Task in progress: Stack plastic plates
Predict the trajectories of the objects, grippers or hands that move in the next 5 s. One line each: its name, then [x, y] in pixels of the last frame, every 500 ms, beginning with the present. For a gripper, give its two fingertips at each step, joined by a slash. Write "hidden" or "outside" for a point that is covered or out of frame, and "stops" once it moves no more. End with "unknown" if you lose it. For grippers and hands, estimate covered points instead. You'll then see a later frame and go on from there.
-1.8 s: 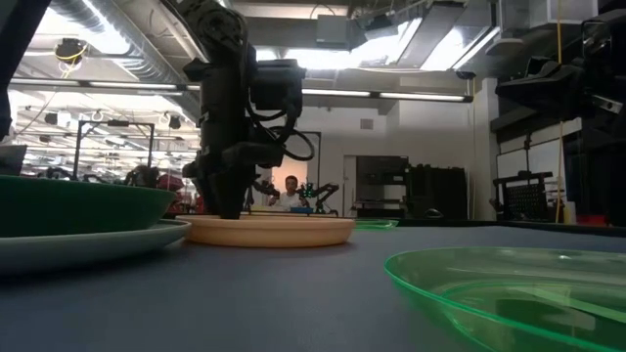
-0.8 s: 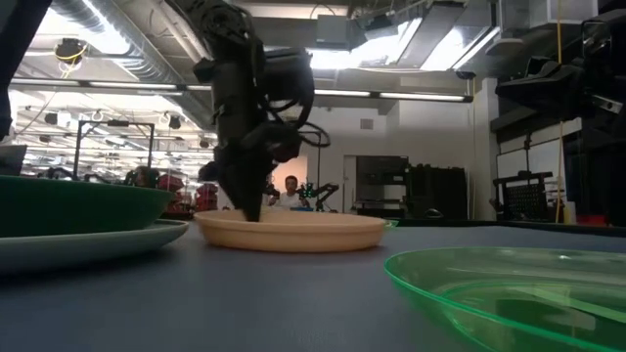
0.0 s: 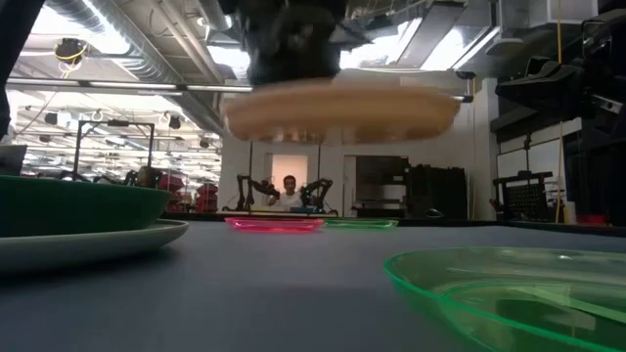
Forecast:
beige plastic plate: [340, 112] [232, 31] [170, 52] [108, 73] [64, 122] [51, 184] [47, 194] hidden hidden hidden hidden
robot's left gripper: [296, 141]/[297, 139] [231, 88]/[231, 88] [165, 28]/[165, 28] [90, 68]/[90, 68] [38, 134]/[38, 134] outside outside outside outside outside [4, 187]/[5, 183]

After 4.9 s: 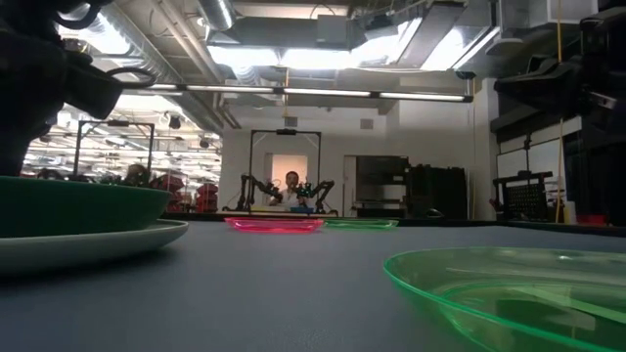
robot's left gripper: [2, 188]/[3, 184] [22, 182]/[22, 177] [106, 159]/[107, 150] [172, 129]/[174, 119] [173, 128]/[176, 118] [174, 128]/[177, 118] [180, 128]/[183, 118] stops
robot's right gripper: [499, 84]/[498, 83] [503, 69]/[494, 67] [485, 56]/[480, 54] [444, 83]/[438, 75] [406, 109]/[401, 101] [400, 147]/[393, 139] [385, 159]/[379, 152] [363, 169]/[356, 162] [371, 183]/[361, 175] [378, 214]/[369, 206] [380, 216]/[371, 208]

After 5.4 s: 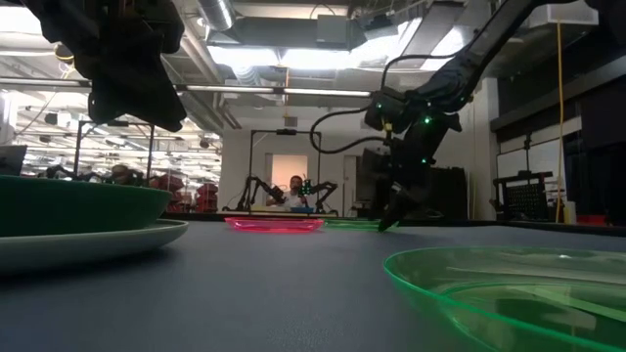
translucent green plate: [359, 224] [359, 224] [359, 224] [359, 224] [359, 224] [361, 217] [353, 198] [331, 175] [309, 153] [303, 142] [298, 131]
robot's left gripper: [180, 127]/[184, 118] [181, 127]/[184, 118] [181, 127]/[184, 118] [181, 127]/[184, 118] [181, 127]/[184, 118] [183, 125]/[186, 116] [183, 125]/[187, 115] [189, 119]/[192, 108] [228, 75]/[232, 60] [250, 89]/[256, 76] [231, 127]/[239, 117]
robot's right gripper: [379, 225]/[370, 216] [380, 227]/[371, 218] [379, 226]/[376, 223] [378, 224]/[377, 224] [379, 224]/[379, 224] [380, 211]/[380, 211] [372, 180]/[372, 180] [360, 162]/[360, 162] [355, 147]/[355, 147] [363, 138]/[363, 138] [364, 134]/[364, 134]

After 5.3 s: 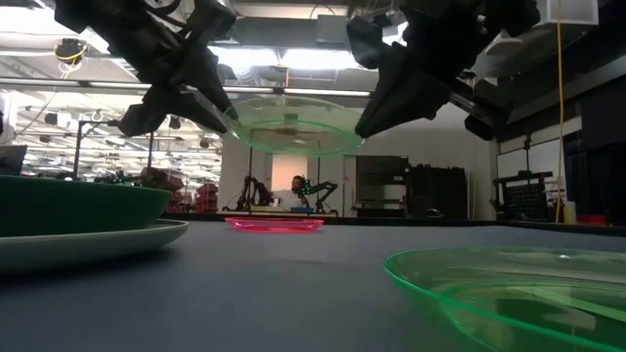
translucent green plate: [294, 125] [291, 120] [287, 115] [286, 115] [285, 115] [284, 114] [278, 105] [226, 91] [111, 142] [41, 175] [39, 180]
robot's left gripper: [227, 130]/[236, 120] [226, 130]/[235, 119] [225, 129]/[234, 118] [226, 128]/[233, 119] [229, 124]/[230, 124] [230, 123]/[230, 123] [228, 124]/[228, 124] [187, 115]/[187, 115] [56, 151]/[56, 151] [43, 177]/[43, 177] [33, 180]/[33, 180]
robot's right gripper: [356, 126]/[356, 126] [344, 112]/[344, 112] [343, 114]/[343, 114] [343, 114]/[343, 114] [343, 114]/[343, 114] [347, 113]/[340, 107] [351, 93]/[341, 85] [393, 43]/[383, 37] [401, 49]/[390, 42] stops

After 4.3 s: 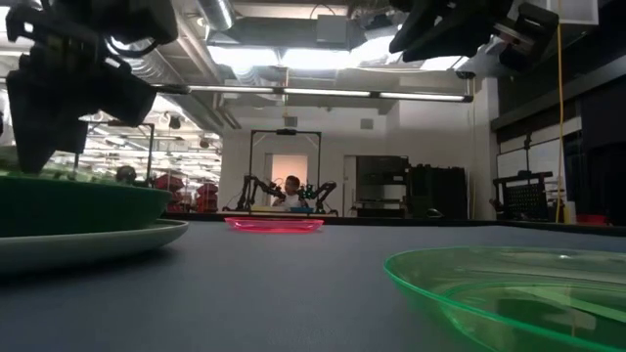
translucent green plate: [41, 173] [40, 178] [38, 184] [37, 188] [37, 191] hidden hidden hidden hidden hidden hidden
robot's left gripper: [29, 169]/[29, 169] [38, 178]/[38, 178] [31, 181]/[31, 181] [28, 181]/[28, 181] [28, 183]/[27, 180] [29, 184]/[27, 178] [42, 186]/[42, 181] [42, 186]/[42, 181] [47, 187]/[48, 182] [48, 186]/[49, 181] [55, 186]/[55, 181]
robot's right gripper: [401, 49]/[390, 42] [401, 49]/[390, 42] [401, 49]/[390, 42] [401, 49]/[390, 42] [401, 49]/[390, 42] [401, 49]/[390, 42] [440, 84]/[426, 80] [570, 95]/[547, 95] [610, 81]/[587, 83] outside outside

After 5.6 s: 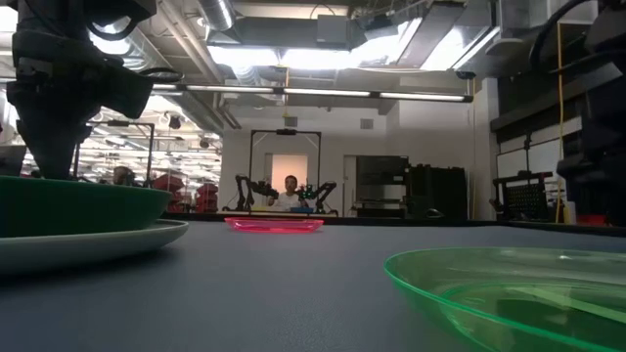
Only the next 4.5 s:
translucent orange plate: hidden hidden hidden hidden hidden hidden [579, 206] [472, 182] [438, 156] [437, 155]
robot's left gripper: [59, 186]/[59, 181] [59, 186]/[60, 181] [62, 185]/[63, 180] [62, 185]/[63, 180] [72, 182]/[73, 176] [103, 167]/[105, 158] [199, 119]/[204, 105] [251, 87]/[256, 75] [300, 73]/[306, 63] [360, 68]/[369, 63]
robot's right gripper: outside outside outside outside outside outside [539, 184]/[539, 184] [470, 136]/[470, 136] [464, 118]/[464, 118] [465, 117]/[465, 117]

